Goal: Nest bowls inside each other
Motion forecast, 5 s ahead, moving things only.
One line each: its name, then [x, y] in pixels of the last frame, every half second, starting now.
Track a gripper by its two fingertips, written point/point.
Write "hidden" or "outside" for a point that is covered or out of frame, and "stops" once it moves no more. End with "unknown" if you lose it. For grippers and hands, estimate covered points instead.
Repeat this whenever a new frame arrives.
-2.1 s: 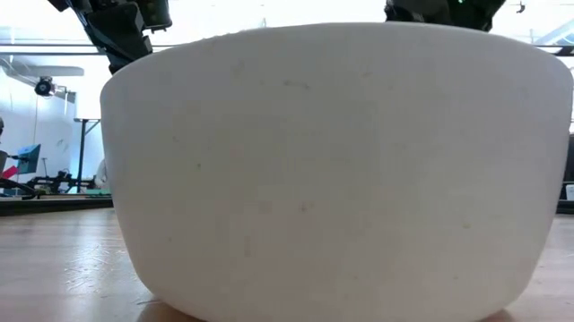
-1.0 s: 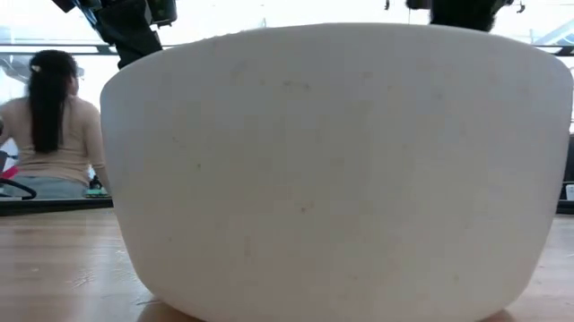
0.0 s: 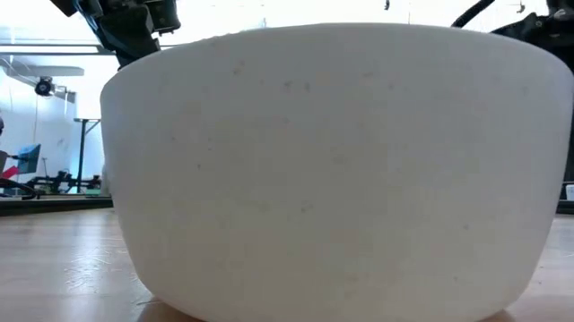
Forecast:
dark gray bowl: hidden [525, 135] [459, 7] [343, 38] hidden hidden hidden hidden hidden hidden hidden
right gripper: [507, 161]/[538, 163] [522, 126]/[533, 128] [489, 0]/[500, 0] [377, 40]/[387, 43] [362, 80]/[372, 82] [350, 116]/[360, 117] [348, 135]/[359, 137] [347, 138]/[358, 139] stops

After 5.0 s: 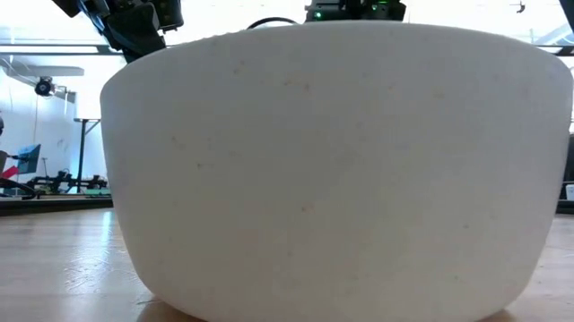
left gripper: [178, 133]/[199, 126] [178, 133]/[199, 126] [178, 133]/[199, 126] [178, 133]/[199, 126] [178, 118]/[199, 111] outside outside outside [0, 148]/[18, 104] [0, 117]/[12, 86] [0, 79]/[6, 63]
right gripper: [348, 140]/[359, 142] [344, 141]/[366, 143] [336, 141]/[375, 143] [332, 132]/[375, 134] [345, 80]/[387, 82] [392, 31]/[485, 24] [402, 22]/[505, 18] [403, 23]/[506, 24] [403, 23]/[507, 31] [410, 19]/[513, 28] [419, 13]/[519, 24]

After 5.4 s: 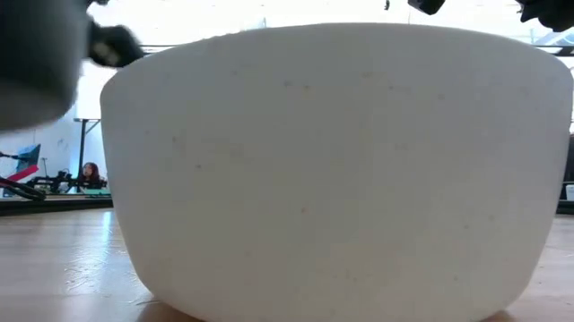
dark gray bowl: [11, 55] hidden [312, 0] hidden hidden hidden hidden hidden hidden hidden hidden
left gripper: [0, 49]/[0, 45] outside outside outside [285, 107]/[303, 106] [284, 118]/[302, 116] [283, 131]/[301, 129] [283, 137]/[301, 135] [285, 132]/[303, 130] [283, 130]/[305, 128] [276, 128]/[311, 126]
right gripper: [426, 9]/[524, 20] [509, 16]/[557, 26] [536, 11]/[570, 24] outside outside outside outside outside outside outside outside

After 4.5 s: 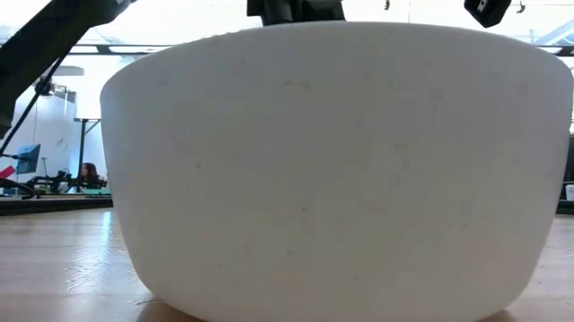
left gripper: [283, 130]/[305, 128] [276, 128]/[311, 126] [255, 113]/[298, 112] [211, 121]/[256, 119] [158, 151]/[203, 147] [166, 178]/[207, 174] [174, 191]/[207, 186] [183, 192]/[198, 190] [183, 184]/[192, 182] [178, 138]/[187, 136] [199, 80]/[208, 77]
right gripper: outside outside outside outside outside [394, 13]/[466, 22] [406, 12]/[477, 14] [412, 17]/[482, 15] [413, 18]/[482, 16] [417, 20]/[483, 17] [421, 19]/[480, 19]

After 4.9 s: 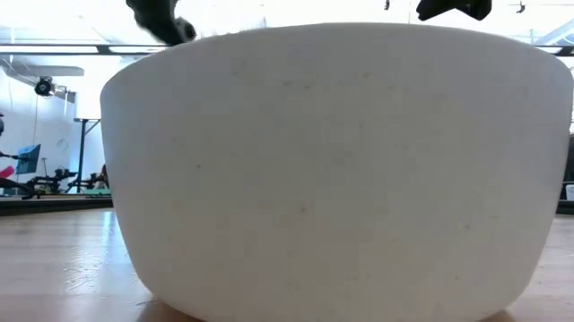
white bowl: hidden [312, 7] [333, 29] hidden hidden hidden hidden hidden hidden hidden hidden
left gripper: [199, 80]/[208, 77] outside [298, 46]/[307, 41] [296, 80]/[305, 76] [293, 110]/[302, 106] [288, 119]/[304, 114] [281, 120]/[313, 115] [275, 106]/[317, 100] [279, 58]/[311, 48] [237, 18]/[279, 14] [170, 38]/[231, 13]
right gripper: [421, 19]/[480, 19] outside outside outside outside outside outside outside outside outside [395, 72]/[448, 76]

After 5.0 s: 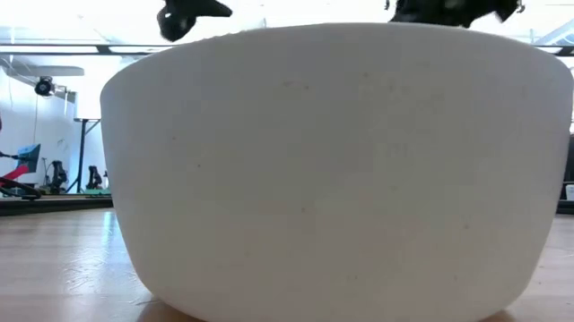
light gray bowl with label: hidden hidden hidden hidden hidden hidden hidden [361, 27] [365, 12] [354, 17] [331, 42]
left gripper: [170, 38]/[231, 13] [145, 40]/[205, 2] [144, 42]/[202, 6] [140, 46]/[198, 11] [136, 50]/[194, 16] [136, 50]/[193, 16] [137, 50]/[193, 16] [137, 50]/[188, 17] [137, 52]/[185, 20] [135, 54]/[180, 25] [131, 57]/[173, 32]
right gripper: [395, 72]/[448, 76] [381, 148]/[422, 150] [379, 173]/[412, 175] [382, 178]/[404, 180] [386, 183]/[396, 185] [382, 174]/[392, 176] [374, 130]/[383, 131] [379, 52]/[388, 54] outside outside [334, 52]/[344, 55]

